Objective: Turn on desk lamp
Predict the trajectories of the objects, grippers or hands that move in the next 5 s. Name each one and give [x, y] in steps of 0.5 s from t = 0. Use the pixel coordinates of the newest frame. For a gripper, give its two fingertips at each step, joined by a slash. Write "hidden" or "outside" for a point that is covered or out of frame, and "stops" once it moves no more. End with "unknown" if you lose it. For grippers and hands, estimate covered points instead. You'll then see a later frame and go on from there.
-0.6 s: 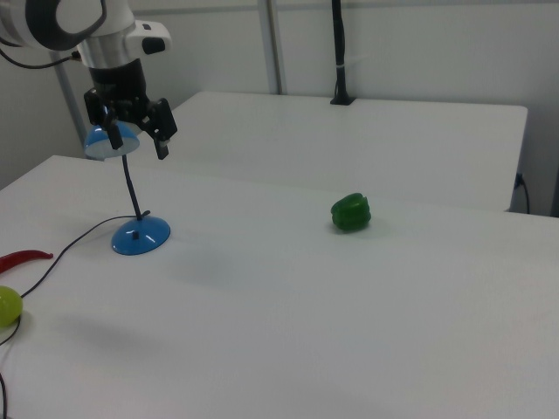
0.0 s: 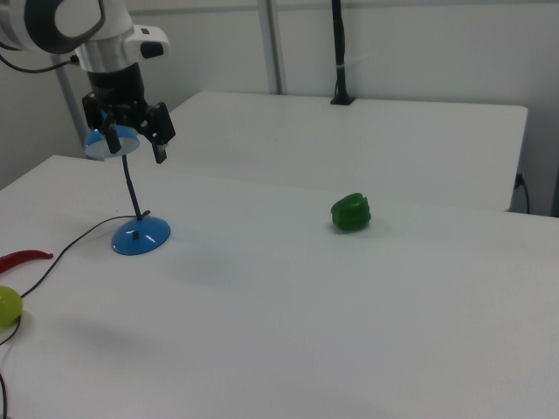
gripper: [162, 161]/[120, 152] [161, 162]/[119, 153] [151, 169]/[133, 165] [141, 174]/[140, 174] [133, 193]/[133, 193] [138, 215]/[137, 215] [140, 230]/[139, 230] [137, 234]/[137, 234] [138, 230]/[138, 230] stops

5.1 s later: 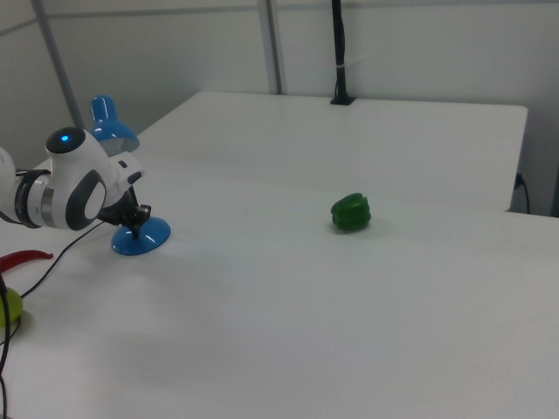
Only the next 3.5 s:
gripper: [137, 229]/[137, 229] [138, 231]/[137, 231] [136, 229]/[136, 229] [138, 225]/[137, 225] [128, 233]/[127, 233] [125, 232]/[99, 230] [121, 204]/[80, 196] [122, 181]/[87, 169]

